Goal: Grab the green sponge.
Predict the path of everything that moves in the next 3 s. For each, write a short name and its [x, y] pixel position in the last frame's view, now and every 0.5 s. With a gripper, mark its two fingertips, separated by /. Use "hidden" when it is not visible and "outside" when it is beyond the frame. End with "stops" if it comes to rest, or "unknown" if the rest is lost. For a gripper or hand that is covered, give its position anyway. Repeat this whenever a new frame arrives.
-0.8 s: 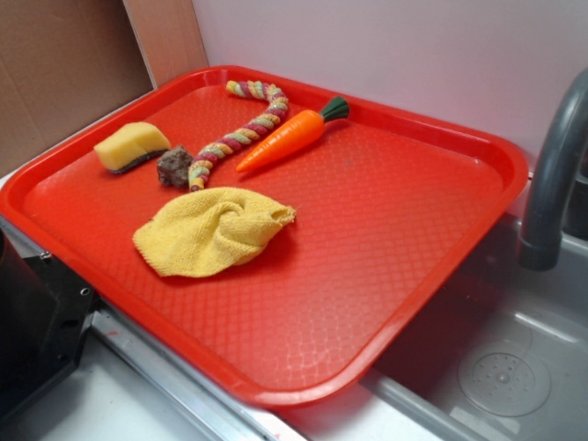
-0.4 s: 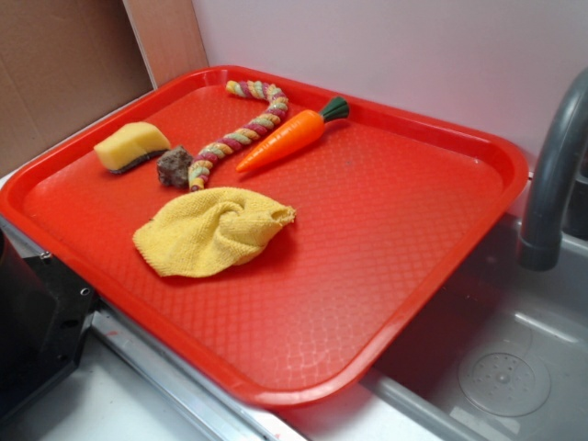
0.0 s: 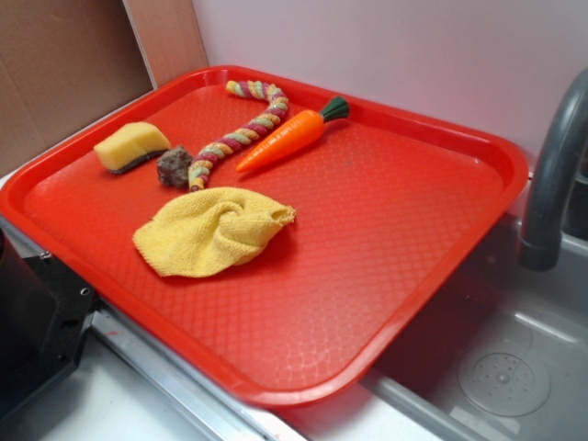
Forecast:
yellow sponge with dark green pad: [132, 148] [132, 148] [132, 148] [132, 142] [130, 120] [128, 94] [127, 78]
robot's right gripper: outside outside/[29, 62] [50, 95]/[100, 114] [100, 125]/[146, 147] [132, 142]/[160, 158] [128, 135]/[148, 146] [126, 81]/[143, 89]

